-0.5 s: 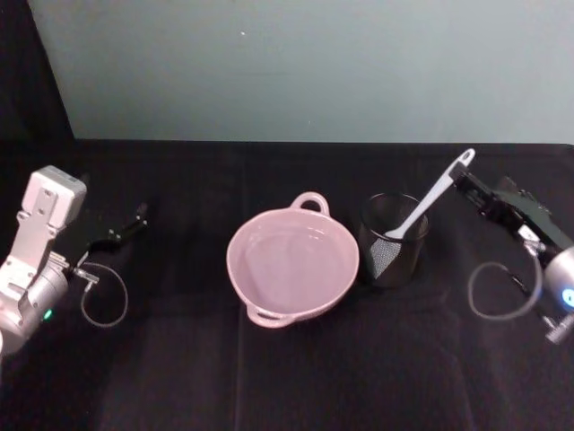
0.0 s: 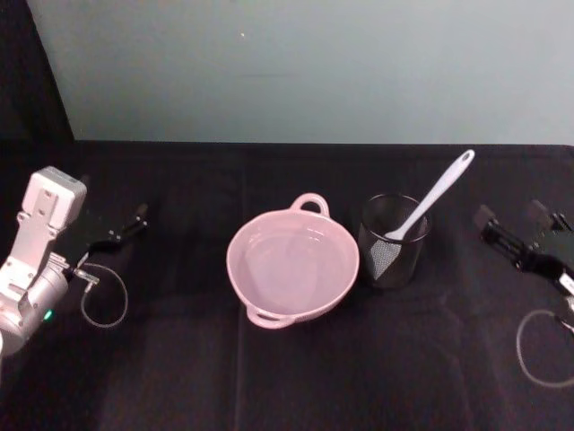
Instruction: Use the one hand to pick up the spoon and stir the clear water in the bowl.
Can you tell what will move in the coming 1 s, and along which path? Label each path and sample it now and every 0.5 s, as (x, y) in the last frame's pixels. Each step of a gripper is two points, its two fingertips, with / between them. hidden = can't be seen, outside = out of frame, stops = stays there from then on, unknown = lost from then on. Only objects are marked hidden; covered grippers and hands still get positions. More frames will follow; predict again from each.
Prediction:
robot's right gripper: (478, 217)/(530, 209) (486, 240)/(544, 225) (482, 244)/(541, 229)

